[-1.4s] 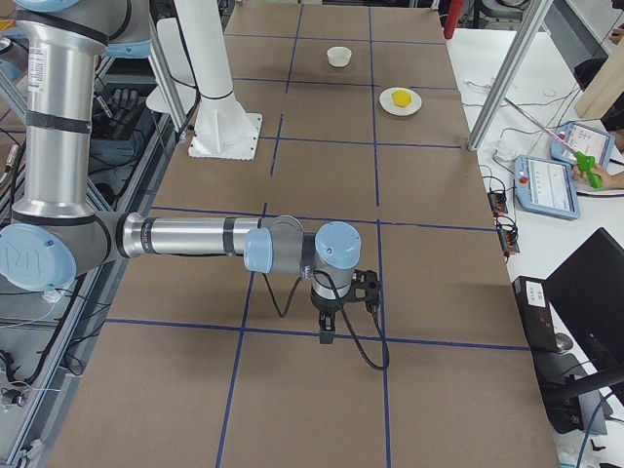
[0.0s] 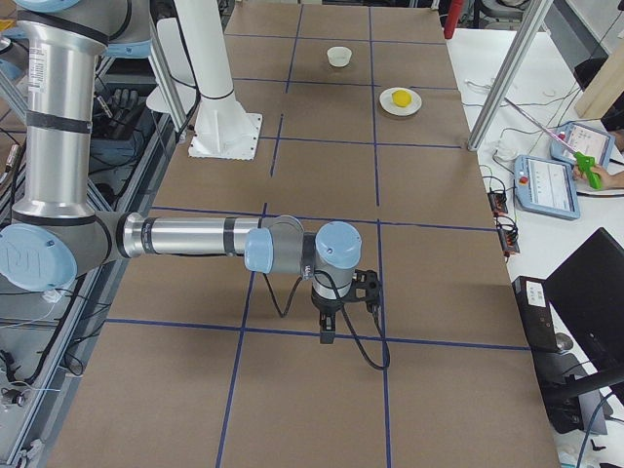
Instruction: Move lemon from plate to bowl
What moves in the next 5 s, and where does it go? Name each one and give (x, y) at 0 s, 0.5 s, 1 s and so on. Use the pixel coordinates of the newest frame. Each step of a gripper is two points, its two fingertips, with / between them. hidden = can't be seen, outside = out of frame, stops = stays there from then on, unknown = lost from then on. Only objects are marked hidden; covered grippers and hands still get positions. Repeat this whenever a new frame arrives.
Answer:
yellow lemon: (402, 98) (402, 98) (402, 98) (402, 98) (402, 98) (402, 98) (404, 95) (406, 91) (391, 76) (367, 56) (346, 39)
right gripper: outside outside (379, 62)/(381, 55) (391, 80)/(393, 73) (403, 98)/(404, 90) (402, 102)/(403, 95) (403, 100)/(403, 94) (403, 98)/(404, 91) (388, 84)/(389, 77) (364, 64)/(365, 57) (343, 46)/(344, 40)

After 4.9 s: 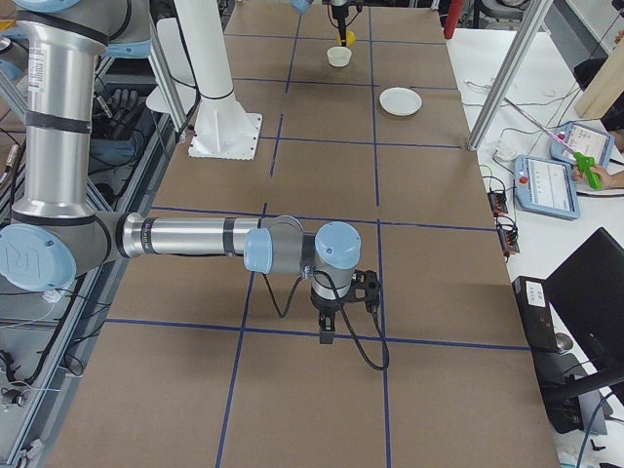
yellow lemon: (346, 38) (342, 45) (338, 51) stops

